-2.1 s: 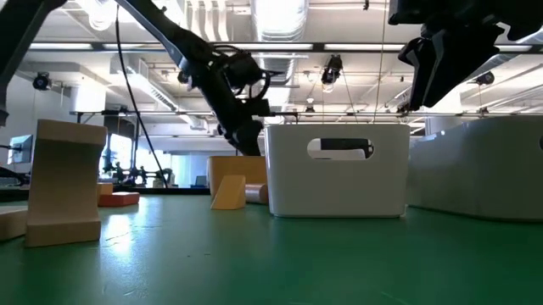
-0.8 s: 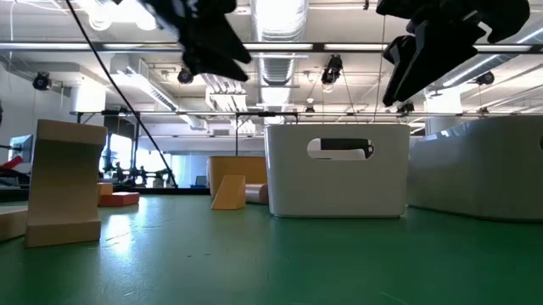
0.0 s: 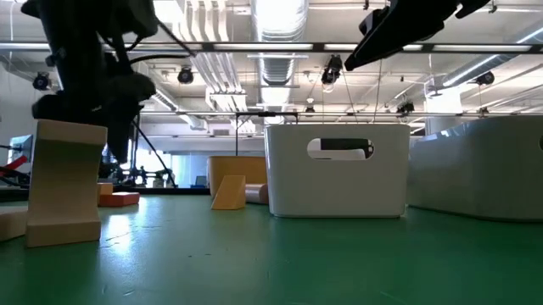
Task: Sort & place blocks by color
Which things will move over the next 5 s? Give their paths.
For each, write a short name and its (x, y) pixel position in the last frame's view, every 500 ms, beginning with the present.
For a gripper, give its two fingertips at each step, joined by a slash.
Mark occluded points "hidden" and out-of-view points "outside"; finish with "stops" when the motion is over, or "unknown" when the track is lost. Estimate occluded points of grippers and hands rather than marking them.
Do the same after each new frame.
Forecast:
small tan wooden block: (102, 193) (102, 193) hidden (113, 186) (186, 102) (259, 17) hidden hidden hidden hidden (323, 35)
flat red block: (119, 199) (119, 199) (117, 196) (129, 200) stops
robot's left gripper: (101, 166)/(122, 162) (91, 178)/(113, 180) (87, 187)/(103, 191) (107, 178)/(117, 180) (195, 98)/(202, 95) outside outside outside outside outside outside
robot's right gripper: (356, 61)/(348, 67) (356, 65)/(347, 72) (360, 76)/(351, 82) (353, 78)/(346, 84) (326, 31)/(320, 39) (316, 3)/(310, 8) outside outside outside outside outside

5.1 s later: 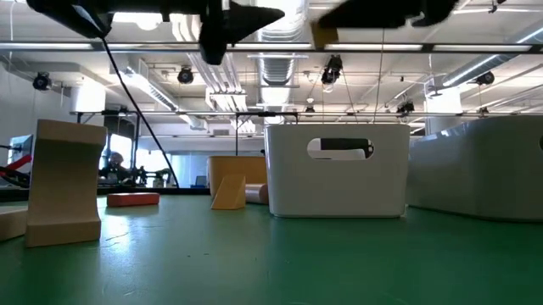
small tan wooden block: (323, 35) (439, 109) hidden hidden hidden hidden hidden hidden hidden hidden hidden
flat red block: (133, 199) (133, 199) (133, 199) (133, 199) (133, 199) (133, 199) (133, 199) (159, 171) (224, 53) hidden hidden
robot's left gripper: (280, 11)/outside (260, 29)/outside (259, 31)/outside (244, 84)/(258, 57) (149, 156)/(172, 153) (127, 173)/(147, 175) (122, 199)/(140, 206) (139, 186)/(148, 188) (250, 29)/(256, 23) outside outside
robot's right gripper: (318, 23)/(314, 24) (433, 113)/(426, 116) (476, 144)/(460, 148) (474, 135)/(453, 142) (464, 119)/(446, 129) (459, 116)/(441, 127) (452, 115)/(435, 125) (440, 79)/(422, 93) outside outside outside

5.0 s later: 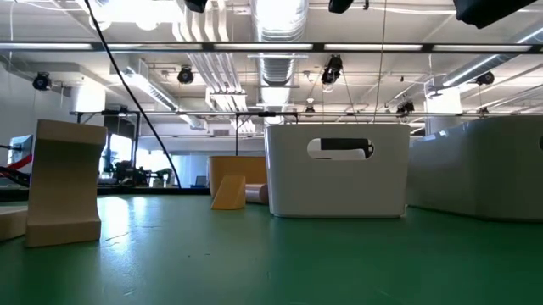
flat red block: hidden hidden hidden (330, 114) (317, 155) hidden hidden hidden hidden hidden hidden
robot's left gripper: outside outside (265, 1)/outside (236, 46)/(249, 26) (236, 47)/(249, 28) (227, 69)/(243, 48) (236, 95)/(255, 80) (240, 113)/(258, 104) (239, 121)/(251, 117) (217, 151)/(229, 145) (231, 183)/(244, 187)
robot's right gripper: outside outside outside (322, 109)/(320, 112) (306, 151)/(302, 150) (327, 123)/(319, 125) (336, 74)/(326, 79) (361, 23)/(349, 31) (372, 5)/(357, 15) (362, 20)/(348, 28) (359, 17)/(346, 27)

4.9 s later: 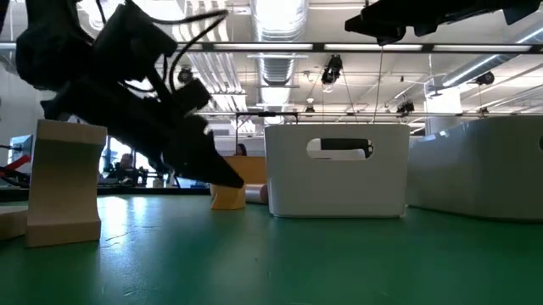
orange wedge block: (229, 193) (229, 193) (219, 159) (209, 125) (225, 59) (241, 33) (245, 36) (245, 39) (245, 39) (249, 44) (327, 78)
robot's left gripper: (228, 181)/(241, 183) (235, 181)/(245, 183) (236, 173)/(238, 173) (209, 130)/(209, 130) (234, 11)/(234, 9) (244, 10)/(244, 9) (248, 11)/(248, 10) (247, 15)/(247, 14) (247, 15)/(247, 14) (246, 19)/(247, 10) (245, 18)/(247, 8)
robot's right gripper: (360, 16)/(347, 25) (359, 18)/(346, 28) (359, 18)/(346, 28) (359, 18)/(346, 29) (326, 18)/(317, 30) (259, 23)/(260, 45) (227, 24)/(233, 44) (229, 34)/(231, 41) (229, 34)/(231, 41) (233, 44)/(235, 51) (280, 87)/(278, 91)

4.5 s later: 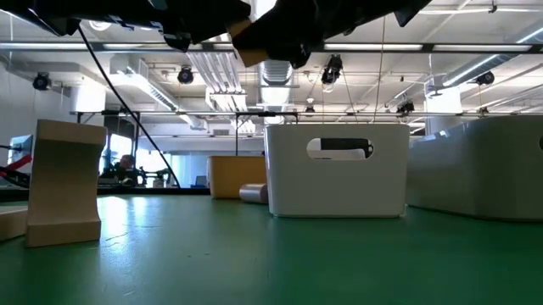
orange wedge block: (249, 44) (327, 78) (405, 113) hidden hidden hidden hidden hidden hidden hidden hidden
flat pale wooden block: (8, 223) (8, 223) (8, 223) (8, 223) (8, 223) (8, 223) (8, 223) (8, 223) (8, 223) (8, 220) (5, 210)
robot's left gripper: (246, 19)/(247, 10) (245, 18)/(247, 8) (245, 18)/(247, 7) (245, 21)/(248, 11) (244, 23)/(248, 11) (245, 30)/(249, 9) (223, 97)/(232, 86) (14, 120)/(15, 116) (20, 138)/(6, 120) (27, 211)/outside (15, 160)/(20, 162)
robot's right gripper: (233, 44)/(235, 51) (280, 87)/(278, 91) (399, 125)/(392, 125) (451, 148)/(439, 146) (410, 124)/(399, 125) (338, 47)/(333, 57) (362, 60)/(356, 72) stops

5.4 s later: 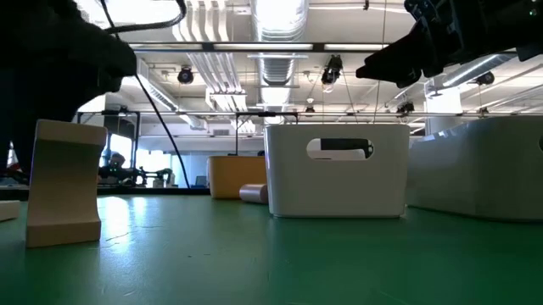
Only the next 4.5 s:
flat pale wooden block: (5, 210) (5, 210) (5, 210) (13, 211) (162, 103) (226, 90) hidden hidden hidden hidden
robot's left gripper: outside/(31, 179) outside outside outside (164, 108)/(173, 104) (256, 59)/(257, 56) (248, 127)/(250, 128) (239, 153)/(242, 154) (246, 136)/(248, 138) (248, 140)/(243, 142)
robot's right gripper: (363, 64)/(356, 73) (364, 69)/(357, 77) (364, 69)/(357, 77) (364, 69)/(357, 78) (355, 52)/(350, 60) (333, 38)/(336, 40) (337, 62)/(344, 62) (339, 69)/(345, 68) (339, 79)/(345, 84) (339, 68)/(341, 79)

